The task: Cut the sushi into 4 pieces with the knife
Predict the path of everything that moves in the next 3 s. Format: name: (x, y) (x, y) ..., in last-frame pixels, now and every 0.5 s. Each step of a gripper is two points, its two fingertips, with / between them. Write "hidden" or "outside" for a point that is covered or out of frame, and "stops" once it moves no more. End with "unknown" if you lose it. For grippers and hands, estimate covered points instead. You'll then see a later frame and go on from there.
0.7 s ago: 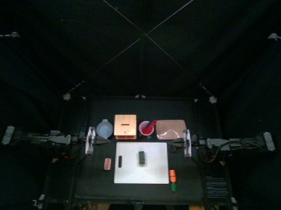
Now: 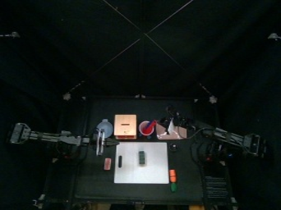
robot's right gripper: (159, 122)/(159, 122) (151, 122)/(156, 116) (150, 124)/(155, 118) (150, 127)/(154, 120) (149, 126)/(153, 119) (148, 126)/(152, 119) (148, 128)/(152, 120)

